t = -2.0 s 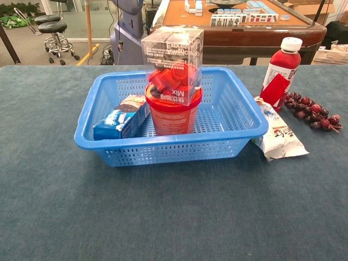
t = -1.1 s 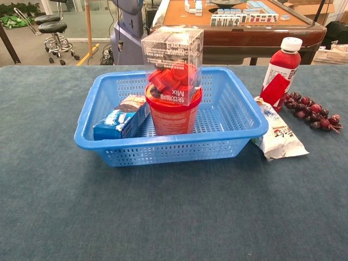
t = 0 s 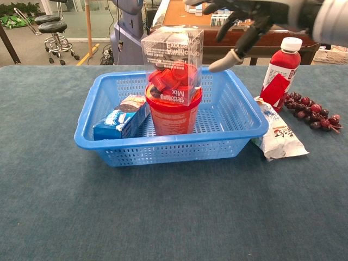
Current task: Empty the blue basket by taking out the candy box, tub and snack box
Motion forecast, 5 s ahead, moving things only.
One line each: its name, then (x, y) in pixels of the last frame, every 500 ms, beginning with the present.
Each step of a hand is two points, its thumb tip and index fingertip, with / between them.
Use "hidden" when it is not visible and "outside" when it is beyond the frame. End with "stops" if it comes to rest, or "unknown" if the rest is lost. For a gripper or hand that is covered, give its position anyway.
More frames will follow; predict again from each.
clear plastic candy box: (173, 65) (172, 67) (209, 37) (317, 50) (336, 90) (333, 119) (333, 131) stops
red tub with orange lid: (173, 107) (173, 107) (173, 107) (173, 107) (173, 107) (173, 107) (173, 107) (173, 107) (173, 107) (171, 107) (171, 98)
right robot hand: (210, 69)/(185, 2) (171, 72)/(153, 32) (209, 40)/(190, 0) (322, 50)/(306, 9) (347, 90)/(327, 54) (342, 113)/(319, 76) outside (276, 97)/(241, 32) (204, 110)/(177, 57) (182, 115)/(164, 68) (172, 106)/(159, 65)

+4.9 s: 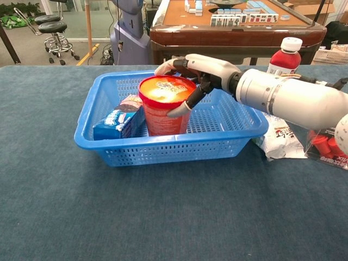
red tub with orange lid: (167, 107) (186, 66) (290, 24) (316, 75) (328, 127) (322, 162) (321, 159) (327, 170) stops
left robot hand: outside outside outside outside outside outside outside outside outside (58, 107)/(103, 58) (89, 112)/(136, 68)
right robot hand: (168, 115)/(156, 74) (189, 71)/(174, 25) (300, 20)/(278, 0) (341, 80)/(302, 24) (347, 126)/(309, 78) (347, 163)/(294, 117) (347, 147)/(305, 85) outside outside outside outside

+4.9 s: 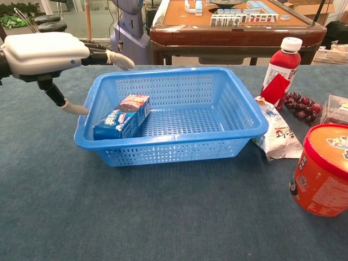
blue Oreo snack box: (122, 120) (124, 120) (125, 120) (130, 120) (131, 120) (127, 120) (130, 102) (79, 64) (46, 78) (30, 107) (45, 126)
left robot hand: (87, 112)/(133, 66) (99, 114)/(145, 75) (110, 116)/(157, 85) (116, 123)/(164, 101) (114, 126)/(153, 116) (110, 126)/(143, 119) (109, 104)/(146, 91) (55, 69)/(94, 49) (26, 86)/(57, 65) (11, 110)/(35, 84) (5, 103)/(32, 54)

